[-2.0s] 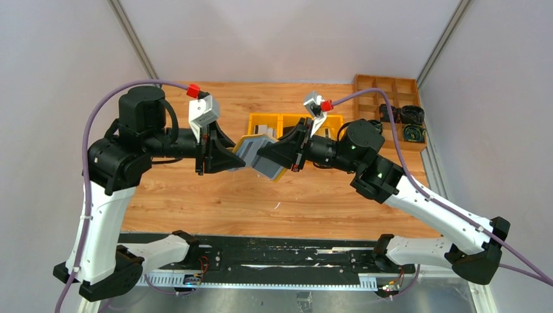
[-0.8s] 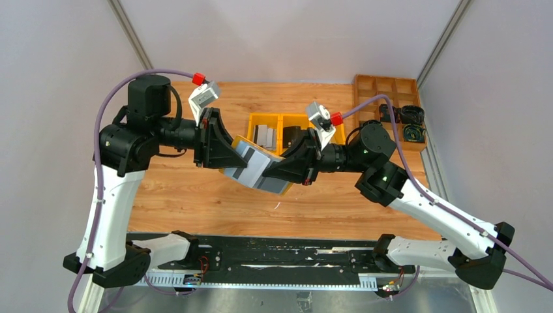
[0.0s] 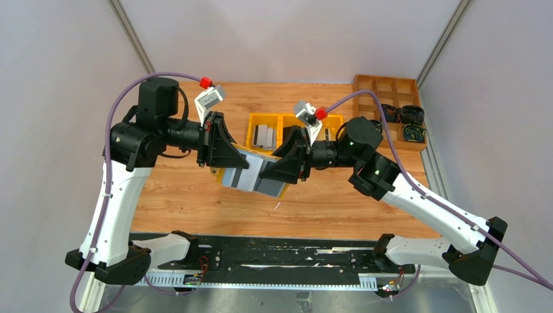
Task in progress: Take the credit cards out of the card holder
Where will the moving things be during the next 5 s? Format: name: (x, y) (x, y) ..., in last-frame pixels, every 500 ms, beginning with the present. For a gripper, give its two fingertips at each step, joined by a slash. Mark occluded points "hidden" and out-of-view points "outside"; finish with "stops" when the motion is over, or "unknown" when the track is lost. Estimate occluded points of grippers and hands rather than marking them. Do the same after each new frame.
yellow card holder with clear sleeves: (252, 171) (247, 147) (250, 144) (253, 140) (253, 142) (252, 147) (252, 147) (247, 136) stops
silver card with dark stripe: (243, 170) (239, 148) (240, 145) (242, 141) (243, 143) (245, 149) (251, 149) (278, 134) hidden hidden hidden
robot's left gripper: (249, 165)/(249, 165) (244, 143)/(244, 143) (245, 133)/(245, 133) (246, 131)/(246, 131) (247, 134)/(247, 134) (249, 142)/(249, 143) (247, 142)/(247, 142) (239, 131)/(239, 131) (238, 129)/(238, 129) (236, 132)/(236, 133) (236, 136)/(236, 136)
robot's right gripper: (259, 173)/(259, 166) (287, 135)/(290, 125) (263, 153)/(262, 147) (257, 151)/(256, 147) (250, 149)/(250, 148) (253, 152)/(253, 152) (258, 153)/(258, 153) (280, 140)/(280, 140) (294, 126)/(294, 126) (270, 128)/(270, 128) (260, 133)/(260, 133)

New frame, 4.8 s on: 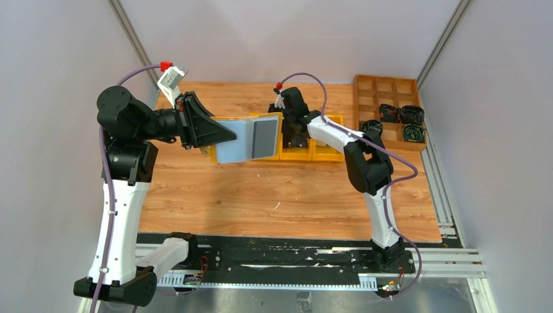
robot's right gripper: (260, 130)/(260, 130) (258, 134)/(262, 134) (260, 120)/(269, 117) (283, 156)/(276, 143) (277, 150)/(273, 143) (264, 148)/(264, 148) (260, 156)/(260, 151) (263, 160)/(263, 155) (262, 156)/(262, 154) (261, 151)/(262, 146) (258, 152)/(258, 152)

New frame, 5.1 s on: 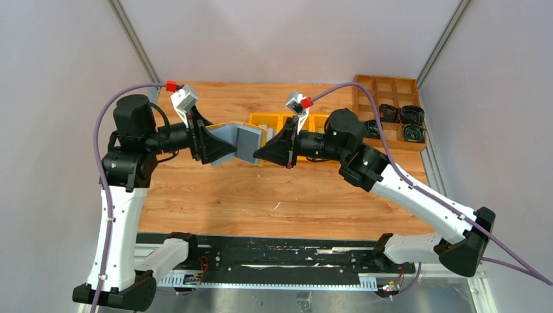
yellow card holder with clear sleeves: (237, 144) (233, 140) (234, 141) (235, 141) (236, 140) (235, 141) (235, 140) (234, 137) (228, 134) (228, 140) (238, 138)

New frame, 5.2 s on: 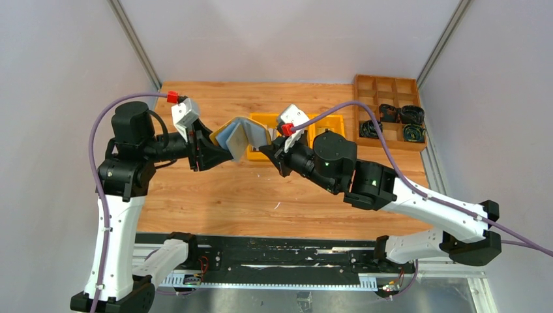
robot's left gripper: (233, 147)/(235, 155) (233, 150)/(235, 164) (232, 149)/(235, 161) (236, 152)/(236, 153) (237, 145)/(238, 145) (236, 148)/(236, 149) (238, 152)/(239, 153) stops
robot's right gripper: (261, 145)/(261, 145) (261, 147)/(261, 147) (258, 150)/(258, 150) (266, 147)/(269, 142) (290, 127)/(294, 120) (253, 135)/(255, 131) (245, 141)/(245, 139) (244, 142)/(244, 140) (239, 151)/(240, 146) (241, 154)/(241, 154) (247, 156)/(246, 154)

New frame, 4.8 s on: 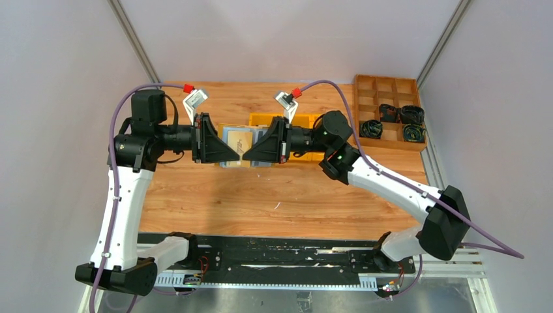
gold credit card: (239, 148) (239, 148) (239, 148) (239, 147) (246, 147) (248, 147) (262, 144) (311, 126) (327, 132) (328, 136) (326, 137)
robot's left gripper: (239, 156)/(239, 157) (239, 156)/(239, 157) (239, 155)/(239, 156) (239, 155)/(239, 155) (238, 154)/(238, 155) (238, 153)/(238, 154) (238, 152)/(238, 152) (239, 145)/(239, 145) (235, 146)/(235, 146) (233, 159)/(233, 159) (233, 160)/(233, 160)
robot's right gripper: (243, 156)/(243, 156) (251, 147)/(251, 147) (250, 148)/(250, 146) (248, 147)/(248, 147) (258, 146)/(258, 146) (257, 148)/(255, 146) (266, 144)/(266, 144) (319, 125)/(319, 125) (337, 133)/(337, 133) (327, 133)/(327, 133) (314, 111)/(327, 113)

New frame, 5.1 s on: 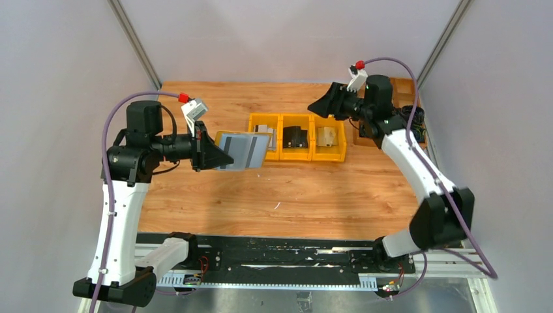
robot's left gripper: (233, 160)/(234, 160) (235, 160)/(235, 161) (235, 160)/(235, 161) (234, 158)/(234, 159) (235, 154)/(235, 159) (232, 151)/(232, 151) (231, 148)/(233, 152) (234, 153)/(235, 157) (230, 148)/(230, 148) (232, 150)/(232, 150) (234, 152)/(234, 152)
robot's right gripper: (309, 108)/(322, 110) (271, 146)/(270, 136) (251, 161)/(248, 151) (240, 155)/(241, 153) (245, 154)/(245, 153) (246, 156)/(247, 155) (247, 161)/(247, 160) (246, 165)/(246, 164) (270, 143)/(274, 134) (255, 148)/(257, 141) (244, 158)/(244, 155)

